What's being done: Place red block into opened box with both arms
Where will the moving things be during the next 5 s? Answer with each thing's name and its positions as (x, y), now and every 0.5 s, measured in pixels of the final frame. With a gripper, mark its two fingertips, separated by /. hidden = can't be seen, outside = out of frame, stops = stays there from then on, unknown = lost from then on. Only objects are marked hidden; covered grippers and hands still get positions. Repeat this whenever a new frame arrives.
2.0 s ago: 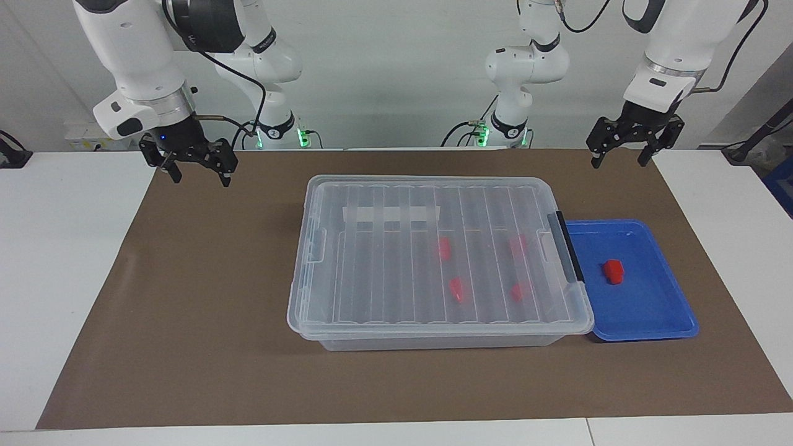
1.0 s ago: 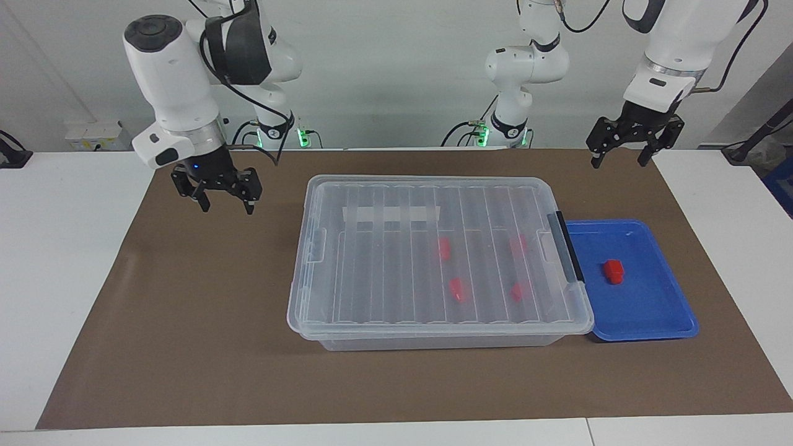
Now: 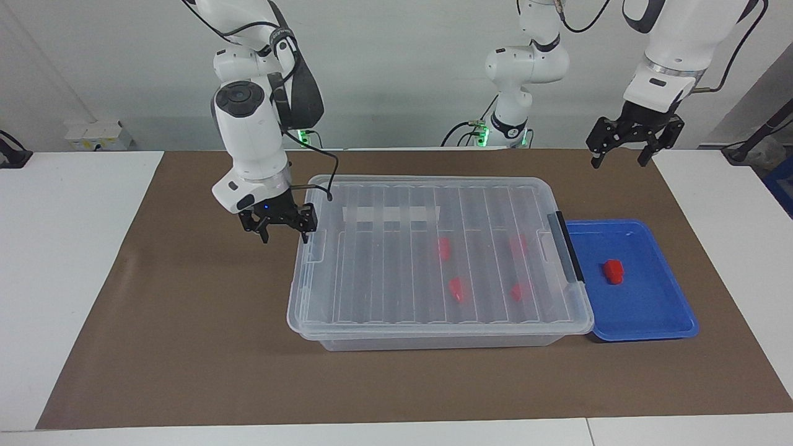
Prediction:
clear plastic lid: (436, 253) (436, 253) (418, 253) (394, 254) (367, 254) (343, 254) (331, 254) stops
robot's left gripper: (598, 165)/(642, 163) (598, 165)/(642, 163) (598, 165)/(642, 163) (598, 165)/(642, 163) (598, 165)/(642, 163) (598, 165)/(642, 163) (597, 164)/(640, 162) (618, 221)/(656, 218) (592, 268)/(624, 266) (593, 269)/(625, 269) (602, 269)/(616, 269)
robot's right gripper: (268, 240)/(304, 241) (278, 240)/(313, 241) (255, 240)/(289, 242) (226, 244)/(262, 245) (207, 246)/(243, 246) (180, 246)/(217, 246) (162, 245)/(200, 245) (161, 240)/(203, 239) (183, 207)/(226, 211) (206, 182)/(248, 186) (200, 178)/(243, 182)

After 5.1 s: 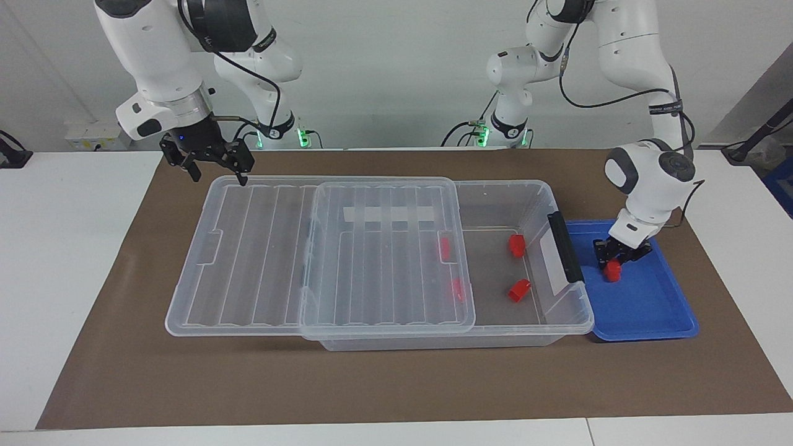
red block: (612, 270) (620, 241) (556, 218) (509, 245) (499, 260) (494, 262) (490, 261) stops
robot's left gripper: (603, 267)/(617, 267) (615, 234)/(627, 233) (540, 214)/(550, 209) (487, 247)/(498, 242) (492, 259)/(504, 256) (483, 261)/(494, 259) (480, 260)/(492, 258) (472, 260)/(501, 256) (489, 236)/(522, 229) (578, 177)/(617, 172) (617, 171)/(658, 168)
robot's right gripper: (199, 178)/(243, 182) (198, 178)/(241, 183) (198, 178)/(241, 183) (198, 178)/(241, 183) (198, 178)/(241, 183) (198, 178)/(241, 183) (198, 178)/(241, 183) (197, 178)/(240, 183) (194, 178)/(237, 183) (190, 178)/(232, 184) (185, 180)/(226, 186)

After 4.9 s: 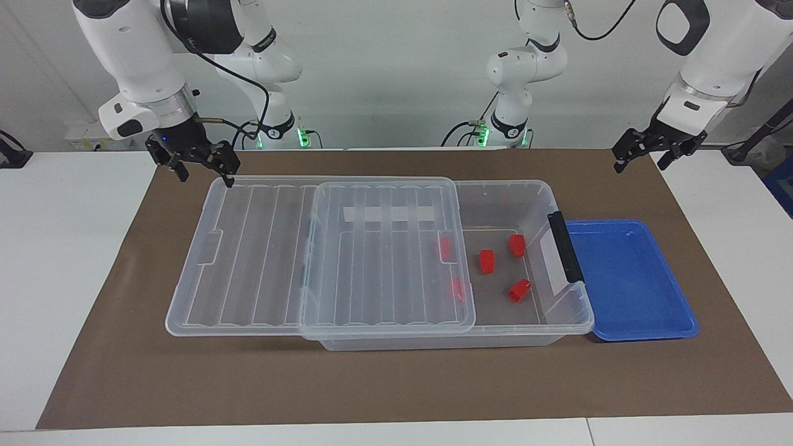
clear plastic lid: (326, 254) (326, 254) (326, 254) (329, 254) (350, 254) (398, 253) (430, 253) stops
robot's left gripper: (621, 169)/(661, 166) (600, 177)/(643, 177) (576, 177)/(620, 179) (577, 179)/(620, 181) (577, 179)/(620, 181) (583, 170)/(628, 172) (591, 146)/(637, 148) (593, 149)/(640, 150) (592, 164)/(639, 167) stops
robot's right gripper: (187, 178)/(229, 184) (185, 205)/(205, 209) (178, 235)/(178, 235) (185, 244)/(185, 244) (211, 243)/(211, 243) (265, 239)/(266, 239) (293, 233)/(294, 233) (295, 233)/(295, 233) (270, 226)/(278, 226) (199, 193)/(240, 197) (176, 171)/(221, 177)

